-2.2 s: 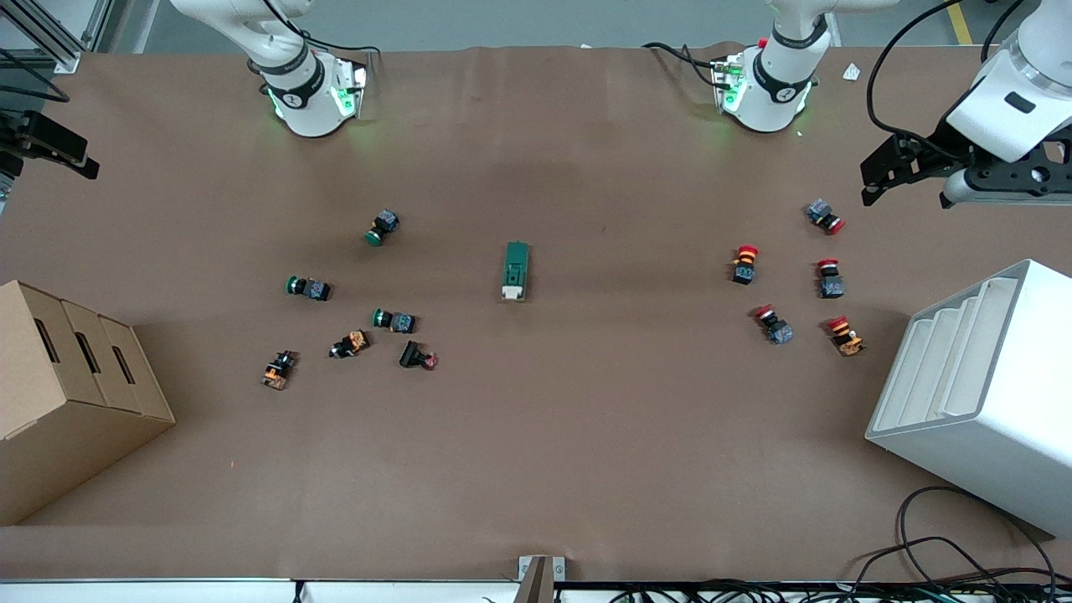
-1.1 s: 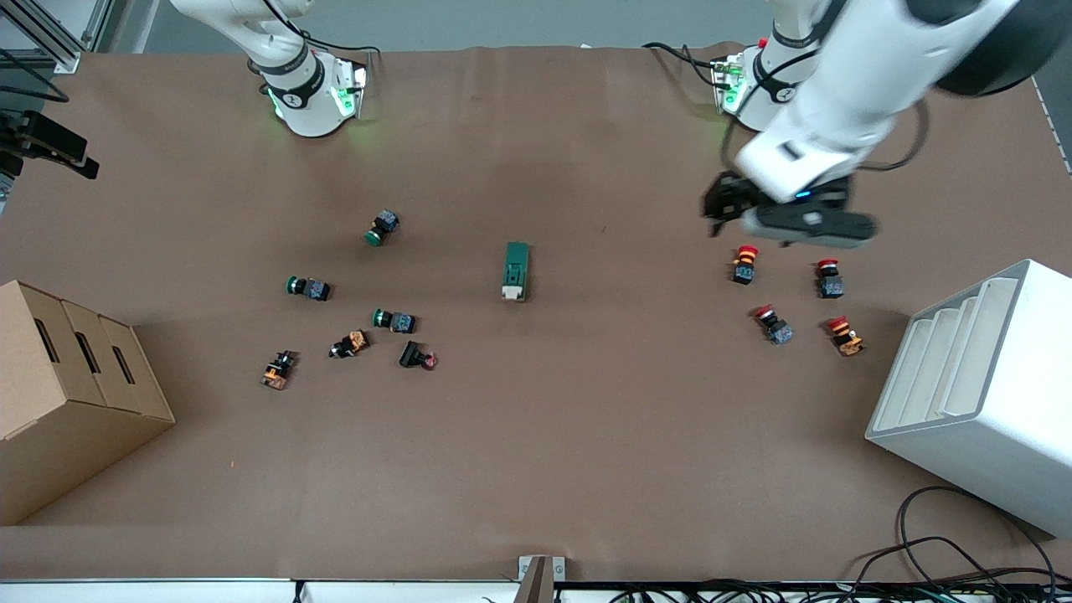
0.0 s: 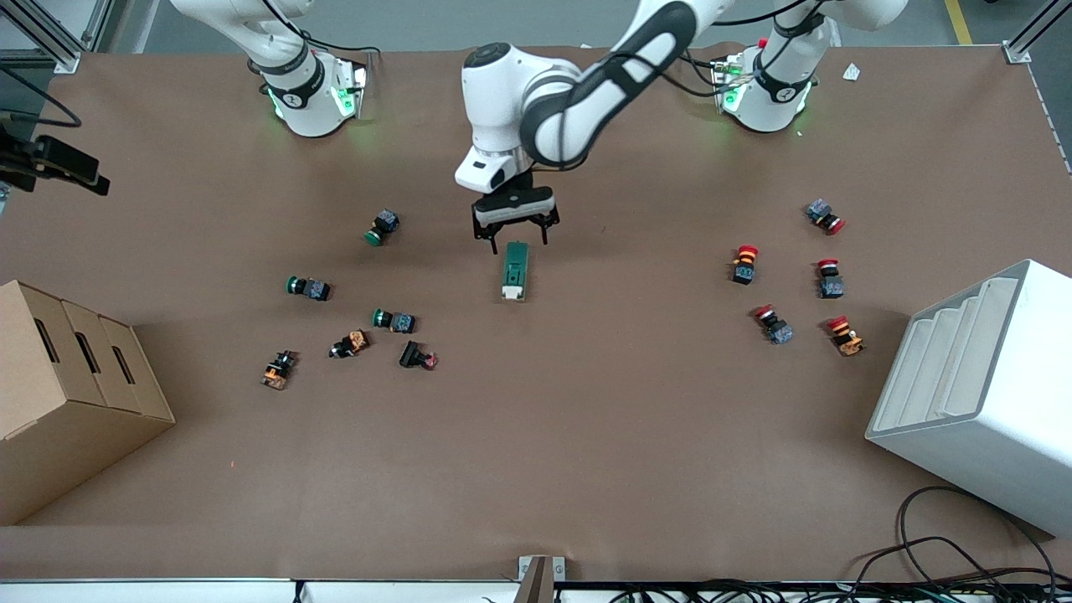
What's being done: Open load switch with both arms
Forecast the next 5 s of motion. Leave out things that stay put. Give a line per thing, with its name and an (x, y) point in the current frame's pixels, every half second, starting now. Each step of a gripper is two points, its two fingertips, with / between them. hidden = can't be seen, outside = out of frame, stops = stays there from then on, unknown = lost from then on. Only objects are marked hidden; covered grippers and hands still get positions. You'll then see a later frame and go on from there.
robot's right gripper: (36, 185)/(105, 188) (74, 234)/(137, 237) (175, 279)/(231, 291) (328, 280)/(365, 316) (409, 270)/(434, 311) (471, 273)/(480, 316) (492, 265)/(498, 308) (503, 255)/(509, 297) (504, 235)/(512, 278) (503, 225)/(513, 267) (508, 212)/(518, 253)

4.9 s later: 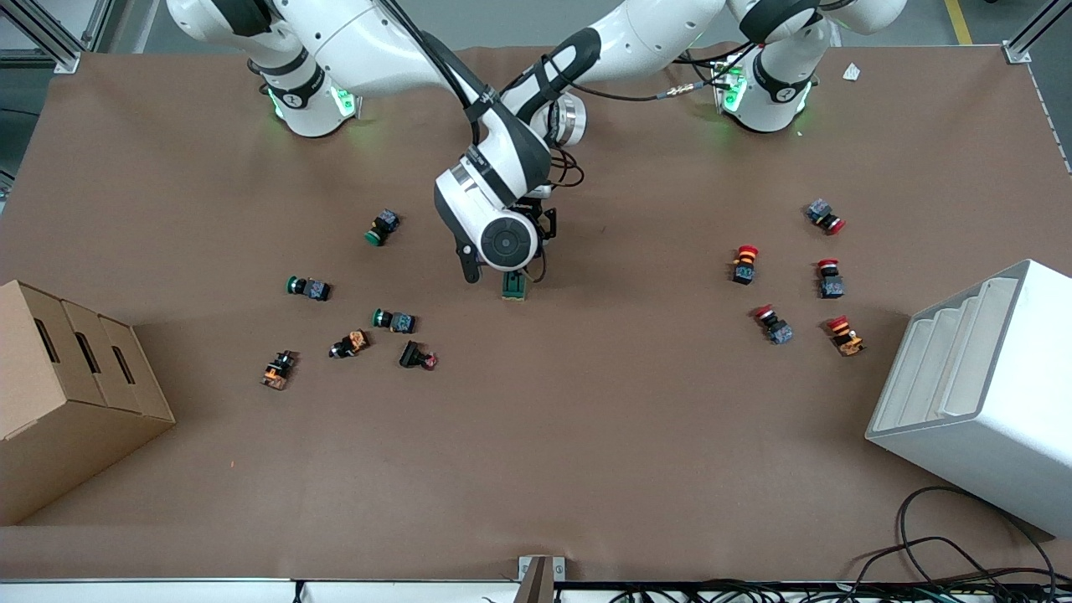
robot's left gripper: (498, 251)/(538, 256) (498, 251)/(538, 256) (499, 251)/(538, 256) (497, 251)/(538, 255) (487, 236)/(531, 235) (489, 249)/(541, 242) (592, 271)/(652, 256) (737, 274)/(806, 263) (860, 230)/(931, 233) (871, 207)/(941, 211) (882, 208)/(952, 213)
robot's right gripper: (508, 213)/(518, 255) (506, 212)/(517, 254) (481, 246)/(496, 289) (353, 299)/(389, 336) (174, 321)/(230, 330) (78, 299)/(138, 303) (70, 287)/(134, 289) (70, 255)/(136, 256) (46, 221)/(116, 223) (23, 188)/(96, 191) (34, 173)/(105, 175)

